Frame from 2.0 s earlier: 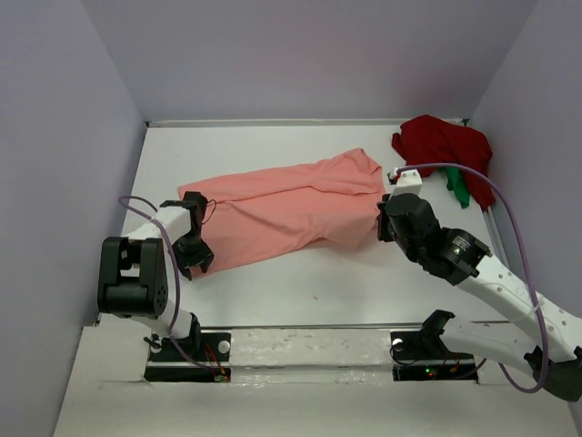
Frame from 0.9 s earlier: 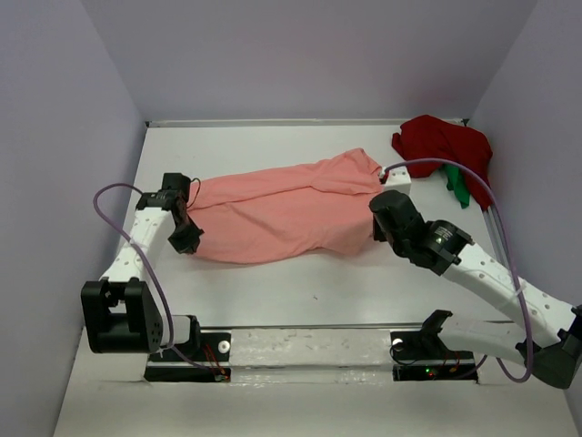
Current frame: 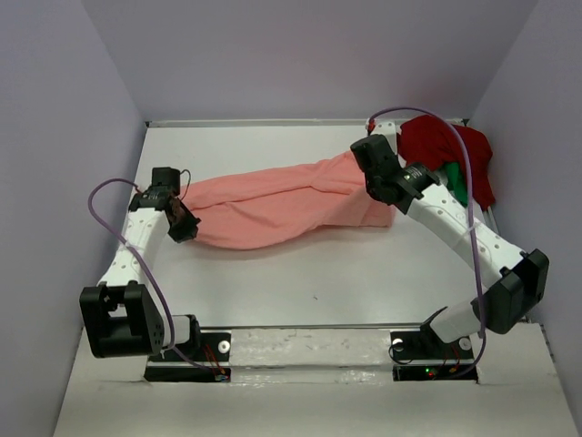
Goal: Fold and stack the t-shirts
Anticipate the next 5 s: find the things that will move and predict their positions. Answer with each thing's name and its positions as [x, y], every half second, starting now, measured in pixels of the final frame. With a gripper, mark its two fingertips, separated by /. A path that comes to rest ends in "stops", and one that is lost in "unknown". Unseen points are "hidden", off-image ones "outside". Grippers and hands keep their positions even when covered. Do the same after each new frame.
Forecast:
robot's left gripper: [193, 235]/[193, 235] [178, 216]/[178, 216] [180, 215]/[180, 215] [179, 211]/[179, 211] [175, 216]/[175, 216] [177, 228]/[177, 228] [178, 241]/[178, 241] [179, 246]/[179, 246] [184, 237]/[184, 237] [187, 231]/[187, 231] [188, 231]/[188, 231]
robot's right gripper: [383, 177]/[383, 177] [382, 160]/[382, 160] [373, 149]/[373, 149] [377, 155]/[377, 155] [376, 178]/[376, 178] [382, 200]/[382, 200] [386, 220]/[386, 220] [391, 221]/[391, 221] [378, 191]/[378, 191] [377, 166]/[377, 166] [365, 164]/[365, 164]

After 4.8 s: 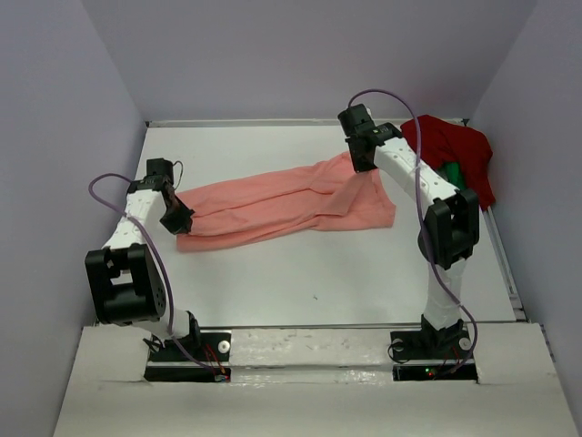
robot's left gripper: [188, 231]/[188, 231] [187, 222]/[187, 222] [187, 216]/[187, 216] [183, 216]/[183, 216] [182, 219]/[182, 219] [184, 219]/[184, 219] [174, 221]/[185, 211] [165, 206]/[178, 196] [204, 207]/[217, 200] [206, 206]/[219, 199] [201, 207]/[213, 200]
robot's right gripper: [369, 167]/[369, 167] [362, 157]/[362, 157] [365, 151]/[365, 151] [371, 152]/[371, 152] [371, 150]/[371, 150] [369, 154]/[369, 154] [361, 151]/[379, 147] [362, 155]/[380, 151] [356, 164]/[356, 164] [339, 184]/[339, 184] [339, 196]/[339, 196]

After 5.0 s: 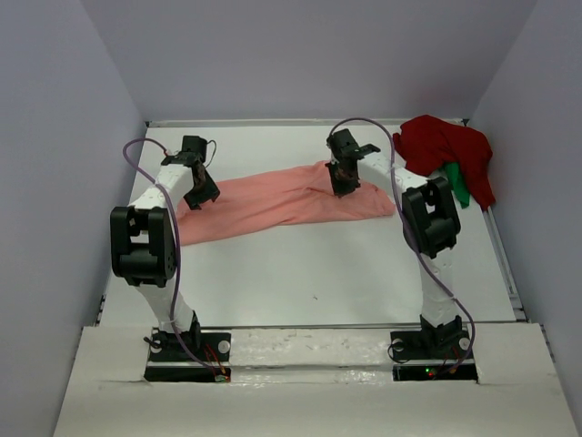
robot's left gripper: [201, 207]/[213, 200] [200, 207]/[212, 201] [201, 207]/[213, 200] [199, 209]/[211, 202] [183, 202]/[195, 197] [198, 208]/[198, 208] [194, 207]/[194, 207] [194, 204]/[194, 204] [186, 196]/[186, 196] [186, 207]/[186, 207] [192, 215]/[192, 215]
robot's right gripper: [339, 195]/[339, 195] [335, 191]/[335, 191] [323, 176]/[323, 176] [307, 162]/[307, 162] [339, 179]/[339, 179] [353, 194]/[353, 194] [362, 184]/[362, 184] [364, 176]/[364, 176] [360, 179]/[360, 179] [358, 178]/[358, 178] [362, 169]/[362, 169]

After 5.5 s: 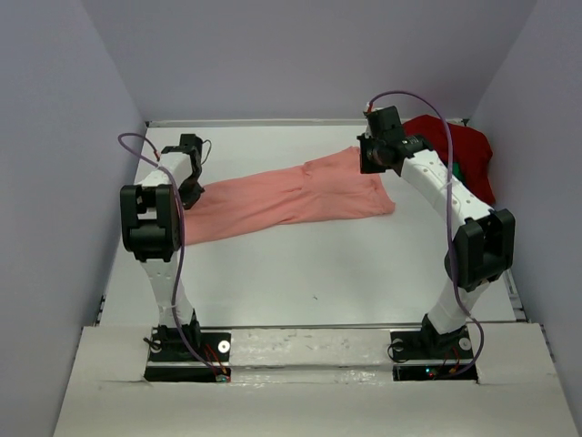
robot's left gripper: [188, 209]/[188, 209] [180, 208]/[180, 208] [183, 196]/[183, 196] [188, 214]/[188, 214] [193, 211]/[193, 211] [192, 213]/[192, 213] [192, 213]/[192, 213] [193, 213]/[193, 213] [197, 214]/[197, 214] [209, 222]/[209, 222] [242, 243]/[242, 243]
robot's right gripper: [365, 168]/[365, 168] [363, 166]/[363, 166] [361, 167]/[361, 167] [361, 168]/[361, 168] [361, 169]/[361, 169] [353, 177]/[353, 177] [350, 175]/[350, 175] [360, 186]/[360, 186] [358, 189]/[358, 189] [352, 175]/[352, 175] [352, 172]/[352, 172]

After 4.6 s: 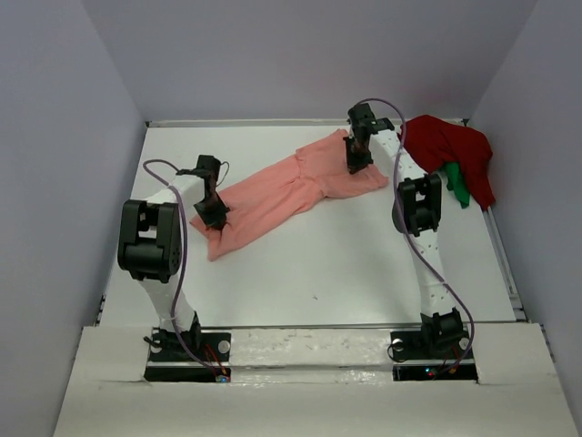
pink t-shirt: [292, 189] [302, 199] [316, 216] [327, 229] stops
robot's left gripper: [222, 228]/[222, 228] [254, 252]/[254, 252] [298, 291]/[298, 291] [318, 308]/[318, 308] [322, 269]/[322, 269] [304, 176]/[304, 176] [311, 176]/[311, 176] [308, 153]/[308, 153] [314, 156]/[314, 156] [322, 157]/[322, 157] [317, 168]/[317, 168]
robot's right gripper: [350, 173]/[350, 173] [354, 170]/[354, 170] [357, 166]/[357, 166] [356, 158]/[356, 158] [352, 142]/[352, 142] [362, 166]/[362, 166] [363, 193]/[363, 193] [361, 199]/[361, 199] [360, 199]/[360, 199] [363, 199]/[363, 199] [364, 193]/[364, 193]

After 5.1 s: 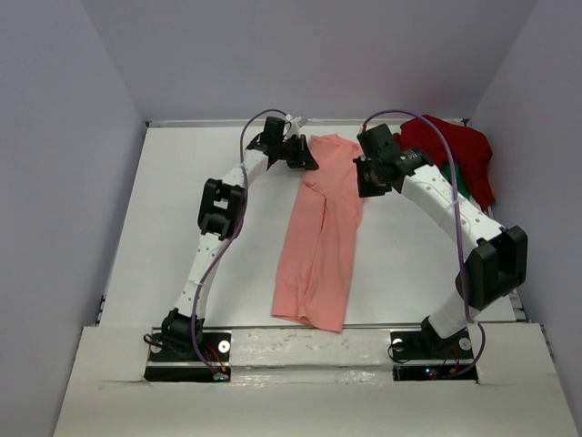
pink t-shirt: [326, 229] [310, 214] stops
robot's left gripper: [316, 167]/[316, 167] [287, 156]/[287, 156] [284, 159]/[284, 159] [288, 159]/[294, 159] [273, 260]/[278, 259] [275, 278]/[280, 277] [279, 278]/[283, 277] [278, 280]/[283, 279] [283, 292]/[289, 292] [291, 304]/[297, 305] [284, 295]/[292, 295]
robot's right gripper: [363, 194]/[363, 194] [361, 195]/[361, 195] [357, 218]/[358, 218] [346, 247]/[359, 245] [341, 292]/[354, 292] [336, 292]/[343, 292] [310, 290]/[310, 290] [300, 297]/[300, 297] [303, 291]/[306, 290] [312, 284]/[316, 283] [323, 294]/[340, 292]

